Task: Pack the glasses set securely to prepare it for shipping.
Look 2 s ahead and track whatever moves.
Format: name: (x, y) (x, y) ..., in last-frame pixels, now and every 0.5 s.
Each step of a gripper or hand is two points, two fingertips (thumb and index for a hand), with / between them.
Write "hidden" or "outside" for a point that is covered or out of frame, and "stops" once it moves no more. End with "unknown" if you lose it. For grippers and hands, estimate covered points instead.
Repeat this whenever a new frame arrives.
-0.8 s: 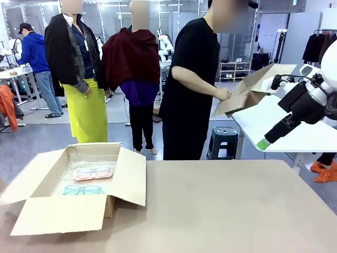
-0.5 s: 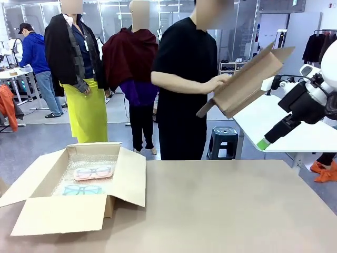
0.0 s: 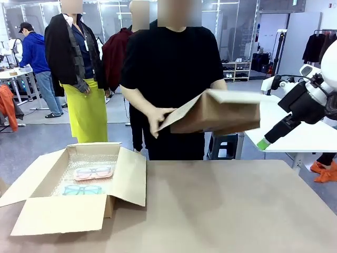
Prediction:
open cardboard box with only bubble wrap: (213, 112) (178, 173) (171, 181) stops
hand on the left: (175, 110)/(164, 119) (132, 132)/(123, 134) (135, 132)/(129, 133) (132, 131)/(126, 132) (130, 131)/(122, 131)
hand on the right: outside (206, 152)/(213, 159) (201, 159)/(210, 169) (205, 151)/(213, 161) (212, 149)/(215, 156)
robot's left gripper: outside outside outside (33, 107)/(26, 112) (46, 128)/(41, 116)

